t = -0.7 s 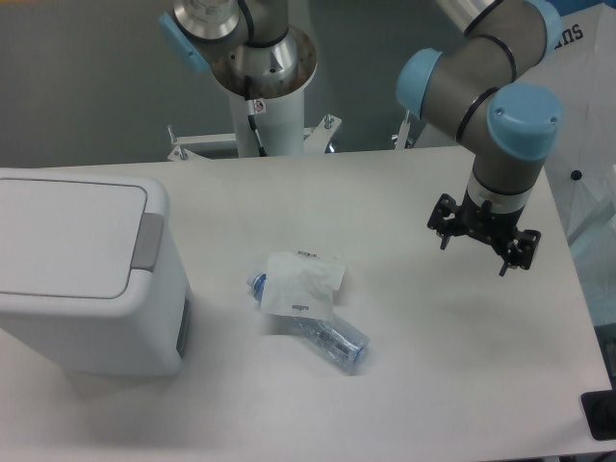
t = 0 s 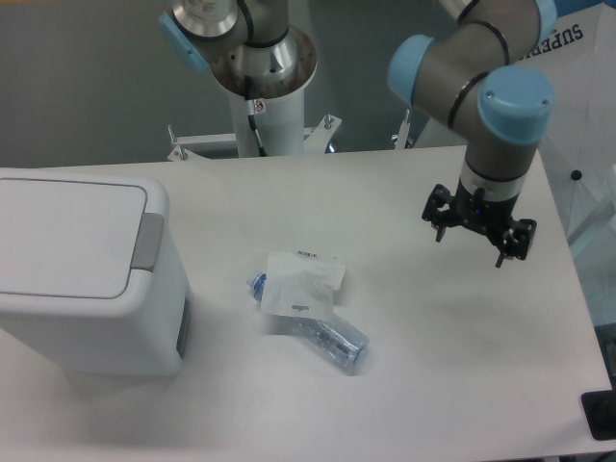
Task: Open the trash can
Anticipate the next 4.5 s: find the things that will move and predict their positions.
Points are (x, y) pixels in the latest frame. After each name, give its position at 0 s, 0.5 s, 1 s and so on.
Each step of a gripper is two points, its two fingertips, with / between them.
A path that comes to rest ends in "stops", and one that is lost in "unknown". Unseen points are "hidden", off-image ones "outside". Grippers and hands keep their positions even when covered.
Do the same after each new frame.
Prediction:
gripper: (500, 262)/(444, 238) (474, 261)/(414, 246) (429, 283)/(361, 272) (334, 281)/(261, 267) (260, 262)/(187, 244) (237, 256)/(165, 236) (219, 259)/(149, 237) (222, 262)/(153, 240) (222, 263)/(154, 242) (238, 268)/(165, 247)

